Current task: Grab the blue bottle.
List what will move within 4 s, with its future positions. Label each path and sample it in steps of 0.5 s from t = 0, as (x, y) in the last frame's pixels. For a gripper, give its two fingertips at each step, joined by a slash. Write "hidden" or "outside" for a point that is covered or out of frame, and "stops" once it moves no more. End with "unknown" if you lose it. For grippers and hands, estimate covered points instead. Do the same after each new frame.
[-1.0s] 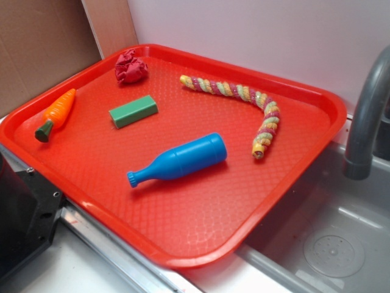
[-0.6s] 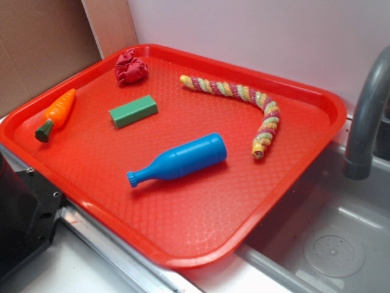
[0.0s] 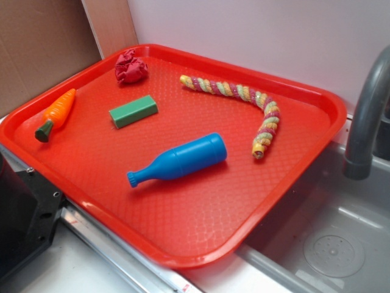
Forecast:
blue plastic bottle: (182, 160) (182, 160) (182, 160) (182, 162) (186, 170) (180, 160) (163, 132) (41, 23) hidden
robot's right gripper: outside outside/(190, 16) (194, 53)/(216, 77) (190, 110)/(211, 141) (183, 155)/(200, 190) (177, 168)/(190, 195) (150, 131)/(167, 154) (43, 23)/(70, 34) outside

